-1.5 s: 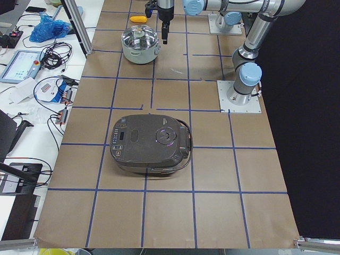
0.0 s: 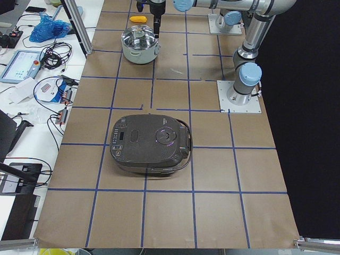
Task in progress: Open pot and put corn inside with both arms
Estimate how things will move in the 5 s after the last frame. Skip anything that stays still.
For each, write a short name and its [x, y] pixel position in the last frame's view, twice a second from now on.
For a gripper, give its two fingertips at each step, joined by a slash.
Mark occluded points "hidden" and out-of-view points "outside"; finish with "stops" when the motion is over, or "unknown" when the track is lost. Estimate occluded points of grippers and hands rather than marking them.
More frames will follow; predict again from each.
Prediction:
glass pot lid: [140, 37] [140, 37] [140, 37] [140, 37] [140, 37] [139, 35] [139, 32] [138, 36] [137, 57] [137, 79] [137, 85]
yellow corn cob: [138, 19] [138, 19] [138, 19] [138, 19] [138, 19] hidden hidden [136, 10] [137, 26] [139, 42] hidden
right gripper: [157, 38]/[157, 33] [147, 35]/[147, 30] [136, 31]/[137, 26] [137, 34]/[137, 30] [138, 37]/[138, 33] [138, 34]/[138, 31] [138, 31]/[138, 27] [137, 34]/[137, 31] [136, 56]/[136, 52] [134, 78]/[135, 74] [135, 83]/[135, 79]
left gripper: outside outside outside outside [138, 21]/[138, 18] [138, 18]/[138, 15] [137, 13]/[137, 9] [137, 11]/[137, 8] [137, 27]/[137, 24] [138, 43]/[138, 40] [144, 29]/[144, 25]

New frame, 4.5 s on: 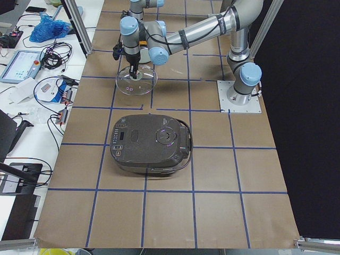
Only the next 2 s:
glass pot lid: [137, 80] [137, 85] [138, 90] stops
right gripper: [134, 79]/[135, 75] [135, 83]/[135, 79] [135, 88]/[136, 83] [146, 69]/[146, 64] [158, 45]/[159, 40]
left gripper: [138, 44]/[138, 41] [144, 28]/[144, 25] [149, 12]/[149, 9] outside outside

